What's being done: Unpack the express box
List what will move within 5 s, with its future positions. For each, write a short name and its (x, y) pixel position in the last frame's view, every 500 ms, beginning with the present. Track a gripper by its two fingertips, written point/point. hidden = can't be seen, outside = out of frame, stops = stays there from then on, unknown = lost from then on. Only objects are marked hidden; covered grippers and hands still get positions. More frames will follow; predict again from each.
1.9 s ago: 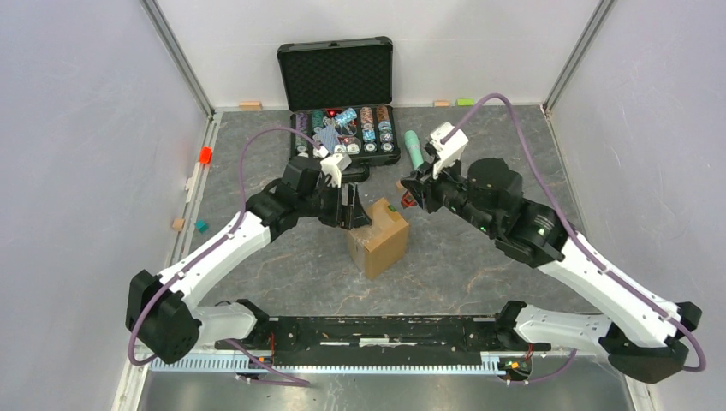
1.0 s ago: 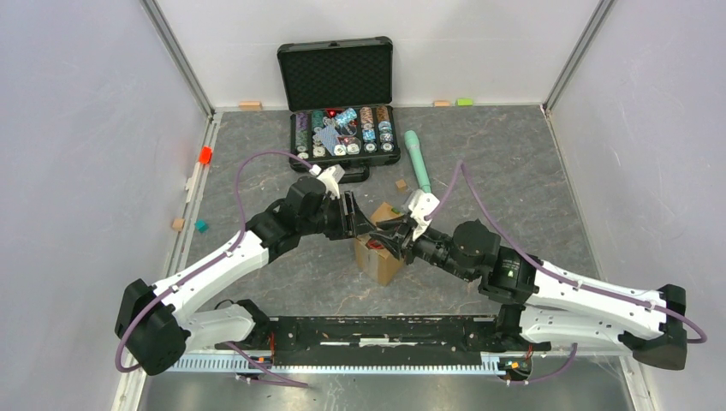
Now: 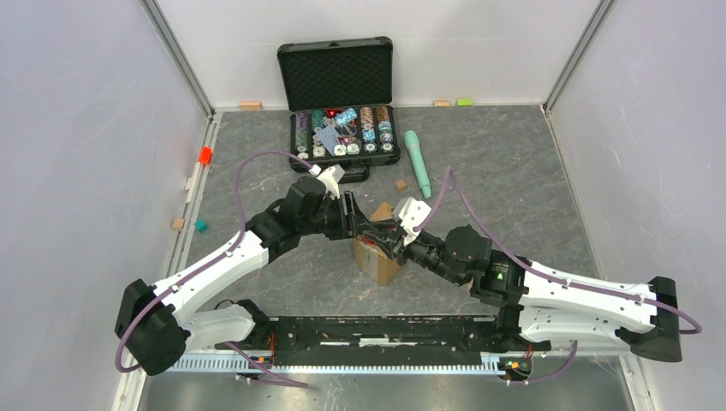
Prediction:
red box cutter: (372, 238) (372, 241) (373, 243) (376, 246) (377, 247) (382, 248) (384, 249) (383, 250) (383, 252) (384, 246) (404, 209)
robot's left gripper: (362, 230)/(375, 228) (362, 230)/(375, 228) (361, 230)/(374, 229) (362, 230)/(375, 229) (363, 229)/(376, 228) (365, 224)/(378, 225) (365, 224)/(378, 225) (365, 225)/(378, 225) (365, 225)/(378, 226) (359, 222)/(371, 222) (326, 238)/(339, 235)
robot's right gripper: (365, 229)/(369, 223) (365, 230)/(369, 224) (365, 234)/(368, 228) (370, 239)/(374, 233) (361, 243)/(365, 237) (369, 238)/(372, 231) (375, 239)/(378, 233) (371, 239)/(375, 232) (372, 246)/(375, 240) (369, 243)/(372, 236) (391, 190)/(397, 185)

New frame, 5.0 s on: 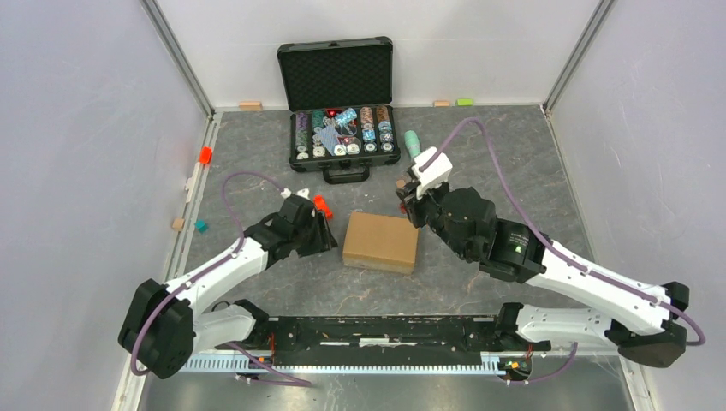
brown cardboard box: (380, 242) (380, 242) (379, 240) (370, 228) (362, 223) (354, 222) (348, 220) (346, 218) (341, 214) (336, 214) (336, 208)
red box cutter: (406, 205) (439, 234) (421, 243) (411, 236) (409, 226) (402, 220) (397, 220) (390, 218) (384, 218) (378, 215) (371, 210)
robot's left gripper: (322, 246)/(336, 243) (328, 236)/(347, 232) (344, 231)/(353, 230) (335, 221)/(341, 219) (326, 220)/(330, 219) (316, 221)/(318, 220) (309, 222)/(309, 222) (307, 222)/(307, 222) (303, 246)/(303, 246) (286, 232)/(295, 228) (293, 215)/(310, 208)
robot's right gripper: (399, 188)/(405, 184) (435, 220)/(441, 218) (417, 227)/(422, 225) (403, 215)/(408, 213) (406, 210)/(411, 207) (398, 207)/(404, 205) (399, 207)/(405, 205) (386, 201)/(391, 199) (380, 201)/(385, 199) (374, 197)/(379, 195) (365, 190)/(370, 188)

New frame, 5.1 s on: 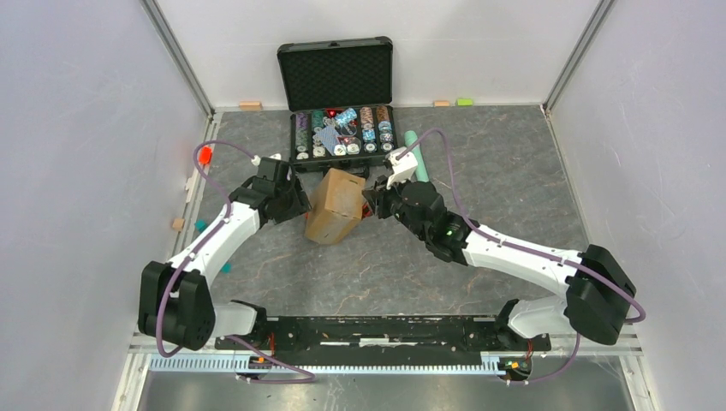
brown cardboard box: (336, 207) (344, 220) (344, 220) (345, 222) (352, 232) (362, 242) stops
red box cutter: (370, 209) (370, 213) (378, 225) (376, 226) (376, 238) (379, 236) (366, 236) (354, 237) stops
robot's left gripper: (295, 215)/(311, 208) (309, 235)/(325, 230) (292, 209)/(316, 200) (319, 193)/(342, 186) (342, 201)/(362, 199) (355, 213)/(373, 213) (353, 217)/(372, 218) (347, 220)/(367, 221) stops
robot's right gripper: (364, 190)/(369, 188) (366, 196)/(371, 194) (375, 209)/(380, 206) (370, 208)/(375, 205) (366, 226)/(371, 222) (372, 225)/(376, 219) (351, 225)/(354, 219) (339, 223)/(342, 216) (341, 230)/(344, 224) (340, 232)/(343, 226) (339, 236)/(342, 229)

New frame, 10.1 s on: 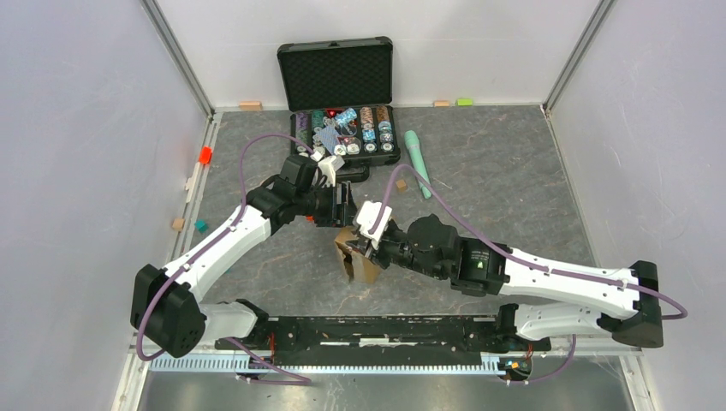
brown cardboard box: (364, 244) (364, 245) (364, 245) (363, 245) (364, 245) (367, 243) (371, 240) (371, 236) (364, 227) (361, 220) (362, 220)
red box cutter: (358, 246) (361, 256) (366, 259) (394, 243) (439, 219) hidden hidden hidden (437, 202) stops
robot's left gripper: (349, 225)/(365, 225) (349, 225)/(365, 225) (349, 224)/(365, 224) (343, 198)/(365, 201) (315, 218)/(339, 226) (327, 260)/(350, 268) (337, 252)/(351, 256) (356, 253)/(356, 253) (358, 233)/(358, 233) stops
robot's right gripper: (348, 238)/(351, 232) (352, 248)/(355, 242) (353, 270)/(354, 263) (384, 208)/(388, 202) (433, 201)/(438, 199) (443, 198)/(451, 198) (429, 201)/(443, 201) (382, 219)/(393, 218) (370, 193)/(385, 190) (400, 201)/(413, 194) (377, 232)/(384, 223)

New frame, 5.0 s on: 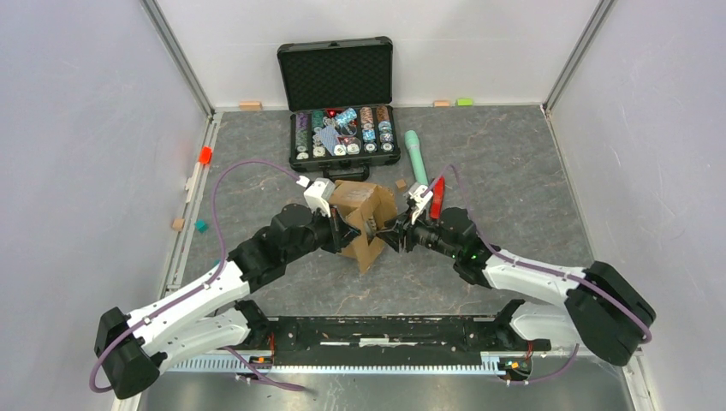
white oval packaged item: (368, 224) hidden hidden hidden (368, 213) (397, 205) (413, 215) (420, 225) (423, 230) stops
robot's left gripper: (360, 231)/(360, 231) (360, 233)/(360, 233) (359, 232)/(359, 232) (352, 223)/(352, 223) (348, 216)/(348, 216) (347, 216)/(347, 216) (348, 217)/(348, 217) (349, 220)/(349, 220) (351, 221)/(351, 221) stops
robot's right gripper: (376, 232)/(383, 223) (364, 229)/(371, 221) (362, 225)/(364, 222) (366, 223)/(366, 223) (381, 221)/(381, 221) (412, 217)/(412, 217) (435, 221)/(435, 221) (442, 224)/(442, 224) (431, 216)/(441, 213) (379, 226)/(386, 220) (370, 219)/(378, 215)

